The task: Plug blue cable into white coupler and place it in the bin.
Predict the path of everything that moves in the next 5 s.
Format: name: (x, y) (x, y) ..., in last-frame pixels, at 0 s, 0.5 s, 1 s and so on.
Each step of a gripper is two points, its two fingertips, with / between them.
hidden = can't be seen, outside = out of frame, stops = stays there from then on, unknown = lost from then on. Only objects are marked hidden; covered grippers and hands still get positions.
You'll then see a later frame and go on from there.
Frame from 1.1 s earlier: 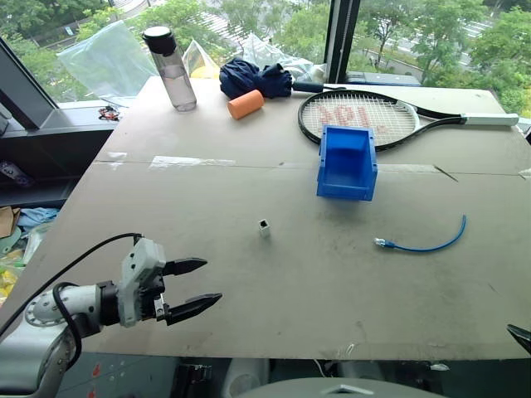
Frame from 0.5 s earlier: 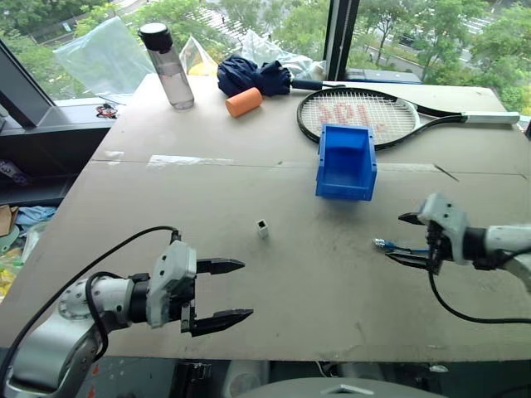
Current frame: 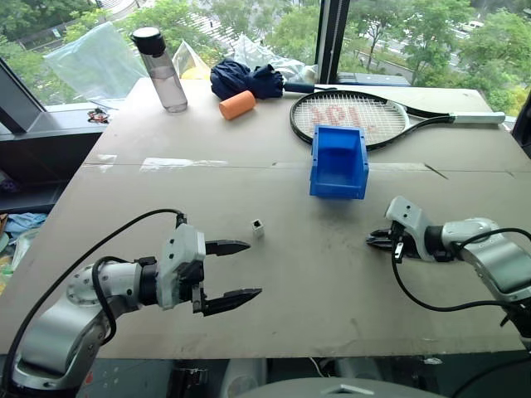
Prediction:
blue ethernet cable: (419, 249) (372, 247) (383, 248) (382, 248) (388, 222) (391, 201) (390, 203) (372, 194) (351, 184) (324, 187) (306, 191)
white coupler: (257, 228) (252, 229) hidden hidden hidden hidden (263, 227) (272, 232) (280, 240) (285, 245) (289, 251)
left gripper: (251, 246)/(262, 290) (269, 235)/(280, 273) (313, 226)/(320, 259) (334, 242)/(334, 250) (338, 229)/(339, 235) (326, 218)/(330, 225) (252, 212)/(265, 232) (267, 227)/(276, 243) (289, 237)/(293, 249) (297, 244)/(300, 255) (300, 250)/(303, 260)
right gripper: (369, 234)/(366, 242) (337, 236)/(330, 253) (394, 264)/(379, 292) (419, 279)/(393, 303) (378, 237)/(362, 251) (343, 205)/(337, 211) (339, 209)/(333, 216) (323, 214)/(319, 221) (310, 218)/(306, 228) (293, 227)/(290, 237) (283, 232)/(280, 243)

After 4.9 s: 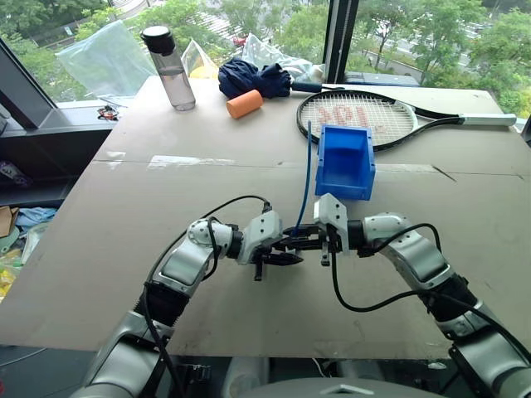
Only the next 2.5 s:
blue ethernet cable: (305, 191) (309, 192) (295, 191) (312, 174) (338, 154) (360, 137)
white coupler: (289, 251) (289, 251) (288, 253) (303, 227) (322, 195) (339, 171)
left gripper: (300, 250)/(303, 260) (300, 250)/(303, 260) (300, 250)/(303, 261) (292, 233)/(299, 247) (282, 211)/(296, 230) (273, 198)/(293, 221)
right gripper: (282, 232)/(279, 243) (285, 234)/(284, 244) (281, 239)/(280, 250) (301, 208)/(299, 217) (326, 169)/(323, 175) (371, 130)/(353, 144)

